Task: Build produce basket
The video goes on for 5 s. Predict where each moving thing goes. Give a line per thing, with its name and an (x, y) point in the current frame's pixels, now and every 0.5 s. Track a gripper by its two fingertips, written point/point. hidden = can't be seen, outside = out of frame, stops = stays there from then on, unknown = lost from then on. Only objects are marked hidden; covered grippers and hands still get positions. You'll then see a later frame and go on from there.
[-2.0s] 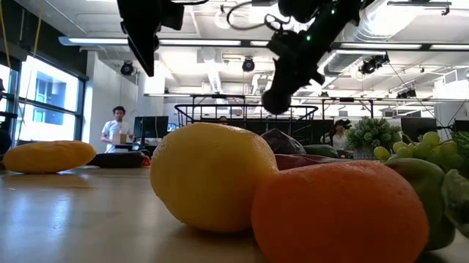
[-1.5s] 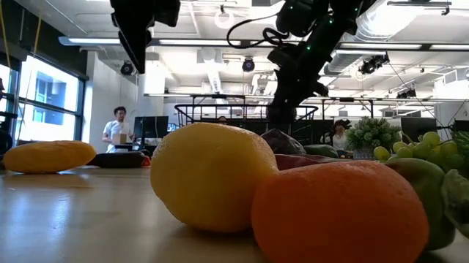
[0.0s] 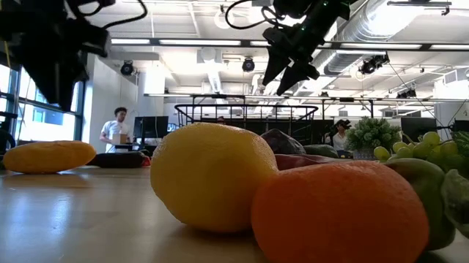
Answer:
oblong yellow mango: (49, 157) (49, 157) (47, 157) (42, 156) (85, 134) (128, 111) (175, 82) (205, 84) (215, 108) hidden hidden
robot's left gripper: (67, 112)/(54, 105) (54, 132)/(45, 130) (62, 140)/(56, 139) (58, 157)/(50, 160) (62, 161)/(56, 163) (137, 118)/(138, 116) (184, 84)/(191, 79) (213, 88)/(221, 82) (215, 115)/(225, 112) (207, 120)/(223, 115) (215, 99)/(227, 95)
robot's right gripper: (265, 85)/(277, 93) (264, 85)/(276, 93) (264, 84)/(276, 93) (265, 85)/(276, 93) (265, 84)/(276, 93) (266, 79)/(278, 88) (270, 70)/(282, 80) (271, 72)/(284, 80) (273, 73)/(286, 82) (277, 75)/(291, 85) (284, 71)/(300, 84)

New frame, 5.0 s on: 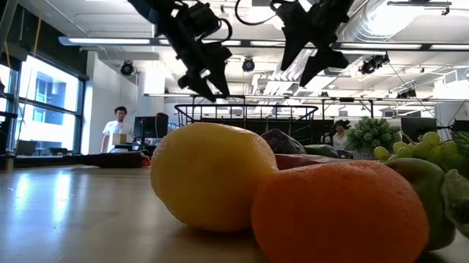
dark green avocado: (318, 155) (318, 155) (318, 155) (318, 155) (318, 155) (318, 155) (316, 149) (298, 120) (280, 91) (275, 96) (279, 118)
robot's left gripper: (215, 99)/(227, 95) (205, 64)/(214, 56) (189, 29)/(199, 10) (160, 56)/(169, 46) (157, 59)/(167, 48) (157, 59)/(166, 48) (157, 59)/(166, 49) (157, 59)/(166, 48) (162, 56)/(172, 45) (185, 43)/(194, 28) (191, 47)/(198, 32)
robot's right gripper: (284, 71)/(300, 84) (306, 62)/(324, 79) (315, 64)/(331, 83) (311, 97)/(327, 111) (304, 137)/(323, 145) (305, 158)/(324, 162) (315, 148)/(323, 150) (283, 72)/(289, 79) (273, 64)/(277, 69) (279, 96)/(281, 98) (285, 117)/(287, 119)

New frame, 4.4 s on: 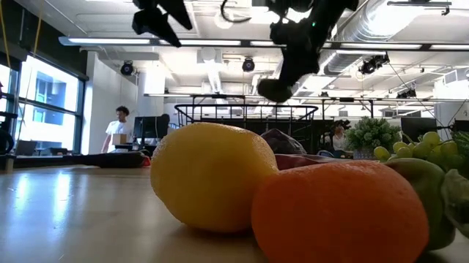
dark green avocado: (275, 90) (278, 117) (284, 121) hidden hidden hidden hidden hidden hidden hidden hidden
robot's left gripper: (181, 46)/(191, 31) (190, 44)/(197, 30) (188, 49)/(195, 28) (163, 50)/(171, 27) (178, 44)/(187, 23) (183, 79)/(213, 60) (182, 123)/(218, 110) (185, 146)/(223, 135) (188, 170)/(228, 161) (194, 163)/(215, 159) (208, 90)/(224, 81)
robot's right gripper: (279, 89)/(281, 91) (284, 117)/(287, 118) (288, 118)/(292, 120) (290, 113)/(295, 116) (290, 84)/(296, 91) (292, 78)/(299, 86) (293, 79)/(300, 86) (295, 79)/(301, 87) stops

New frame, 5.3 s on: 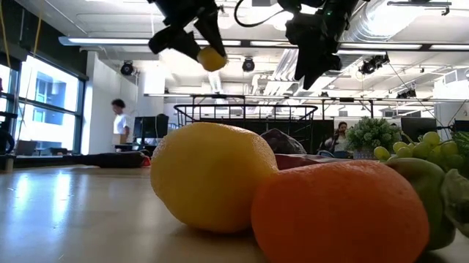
small yellow lemon: (212, 58) (208, 75) (205, 80) hidden hidden hidden hidden hidden hidden hidden hidden
robot's left gripper: (210, 65)/(222, 58) (207, 79)/(215, 75) (203, 86)/(209, 81) (200, 84)/(208, 78) (192, 47)/(200, 34) (175, 36)/(183, 18) (164, 36)/(173, 15) (162, 33)/(172, 10) stops
robot's right gripper: (297, 80)/(304, 88) (295, 80)/(306, 89) (294, 78)/(307, 87) (293, 72)/(306, 82) (292, 63)/(303, 76) (290, 50)/(299, 65) (299, 29)/(300, 48) (314, 14)/(303, 34) (306, 31)/(287, 49) (293, 96)/(276, 104) (288, 137)/(275, 139)

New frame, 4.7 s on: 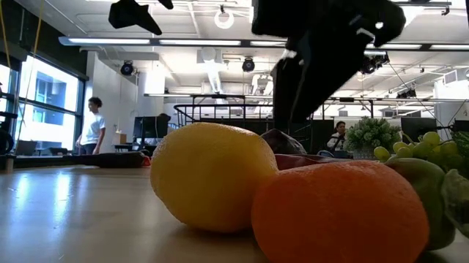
dark purple cabbage: (281, 150) (272, 149) hidden hidden hidden hidden hidden hidden hidden hidden (224, 88)
robot's right gripper: (294, 124)/(278, 128) (275, 137)/(268, 139) (275, 159)/(269, 160) (265, 118)/(261, 127) (217, 83)/(222, 97) (203, 84)/(211, 104) (204, 130)/(212, 141) (203, 161)/(215, 168) (208, 165)/(219, 171) (204, 133)/(220, 141) (211, 87)/(226, 97)

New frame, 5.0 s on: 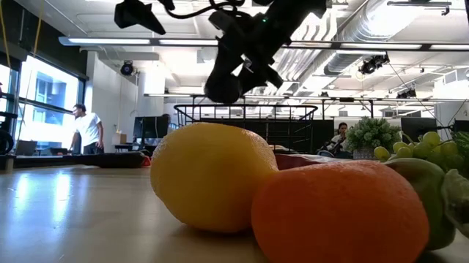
dark purple cabbage: (224, 88) (237, 92) (244, 106) (248, 125) (256, 134) stops
robot's left gripper: (164, 33)/(173, 12) (178, 23)/outside (178, 23)/outside (177, 23)/outside (174, 26)/(182, 1) (151, 41)/(157, 19) (134, 42)/(133, 21) (125, 41)/(118, 19) (84, 37)/(82, 12) (60, 71)/(64, 59) (89, 97)/(93, 98)
robot's right gripper: (211, 87)/(226, 97) (228, 86)/(240, 95) (238, 106)/(247, 113) (240, 125)/(247, 130) (243, 127)/(254, 133) (244, 109)/(257, 118) (249, 82)/(266, 97) (250, 53)/(270, 77) (276, 67)/(297, 85) (291, 72)/(307, 88) (291, 72)/(306, 88)

